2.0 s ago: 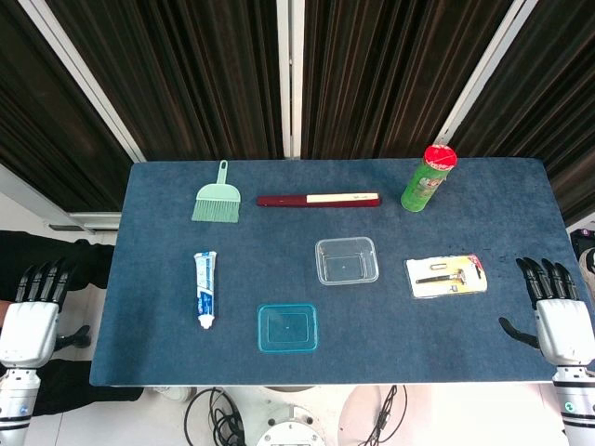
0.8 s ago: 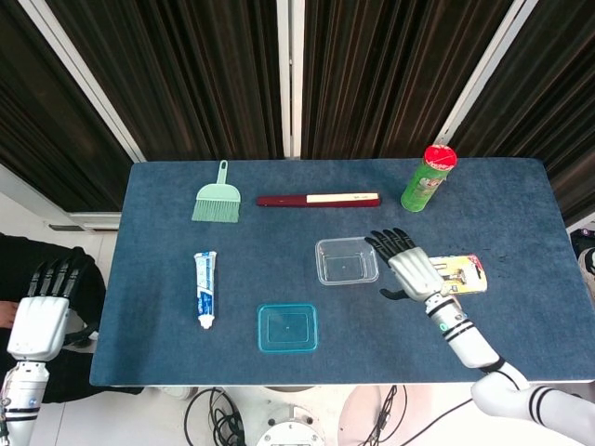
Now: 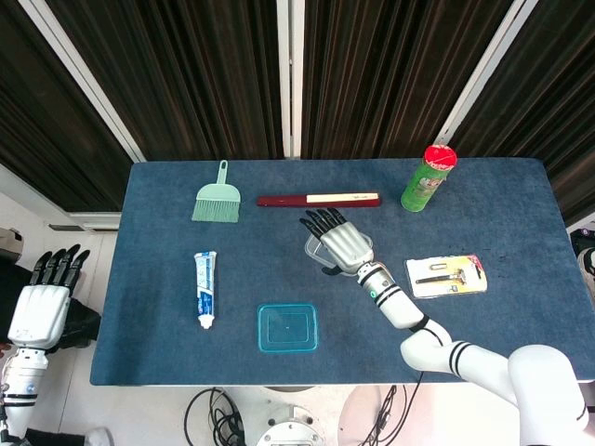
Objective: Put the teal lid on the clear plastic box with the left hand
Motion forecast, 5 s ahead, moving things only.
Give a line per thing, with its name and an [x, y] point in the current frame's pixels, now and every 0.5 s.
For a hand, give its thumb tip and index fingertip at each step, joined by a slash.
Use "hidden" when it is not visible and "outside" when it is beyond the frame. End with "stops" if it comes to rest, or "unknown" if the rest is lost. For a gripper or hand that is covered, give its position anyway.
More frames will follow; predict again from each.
teal plastic lid: [287, 328] [287, 328] [287, 328] [287, 328] [287, 328] [290, 318] [293, 313] [293, 313] [293, 313] [292, 311] [287, 296]
left robot hand: [95, 319]/[88, 251] [140, 314]/[151, 251] [213, 339]/[247, 287] [284, 351]/[322, 313] [281, 350]/[318, 314] [275, 338]/[310, 294] [271, 330]/[305, 283] [274, 331]/[306, 284] [278, 334]/[307, 287] [277, 331]/[304, 285] [267, 316]/[297, 269]
right robot hand: [323, 269]/[300, 219] [386, 277]/[372, 222] [432, 273]/[431, 214] [465, 282]/[474, 221] [463, 283]/[473, 223] [466, 285]/[478, 225] [469, 288]/[483, 227] [472, 290]/[488, 231] [475, 292]/[491, 233] [476, 293]/[492, 234] [479, 294]/[496, 233]

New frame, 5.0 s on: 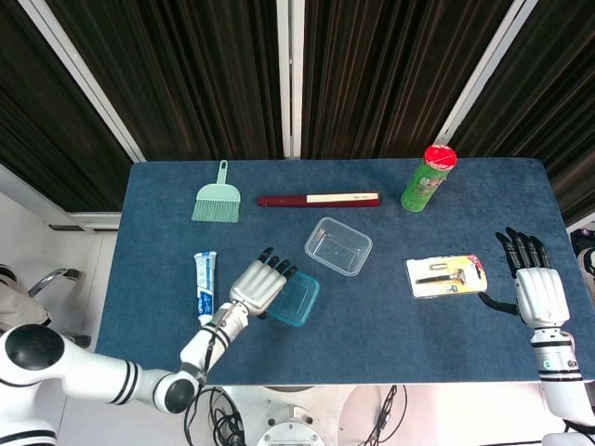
teal plastic lid: [287, 296] [324, 256] [339, 243] [340, 246] [345, 248] [342, 246] stops
left robot hand: [267, 316]/[297, 269] [297, 270]/[335, 227] [318, 255]/[353, 216] [319, 259]/[354, 221] [327, 262]/[360, 223] [326, 261]/[358, 222] [324, 261]/[356, 223] [321, 264]/[356, 222] [313, 268]/[348, 227] [291, 277]/[324, 238] [292, 280]/[324, 243]

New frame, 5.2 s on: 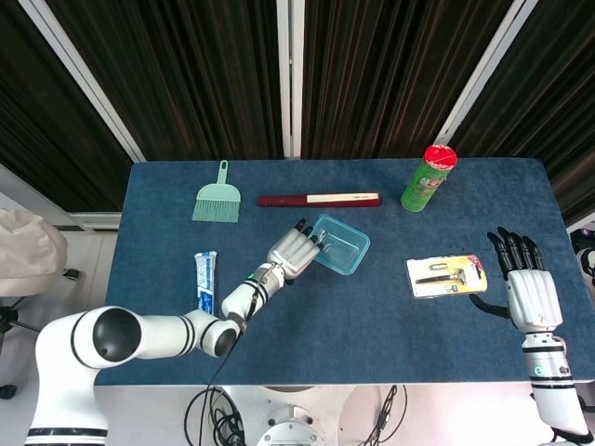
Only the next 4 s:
left robot hand: [292, 282]/[324, 245] [313, 289]/[345, 258] [321, 293]/[352, 264] [319, 284]/[351, 251] [316, 272]/[349, 233] [311, 269]/[338, 229] [311, 271]/[338, 231] [307, 268]/[333, 225] [292, 254]/[310, 202]
right robot hand: [470, 295]/[488, 233] [472, 296]/[492, 235] [473, 297]/[493, 236] [474, 298]/[495, 236] [476, 298]/[497, 236] [477, 298]/[498, 237] [477, 298]/[498, 237] [478, 299]/[499, 237] [482, 301]/[503, 239]

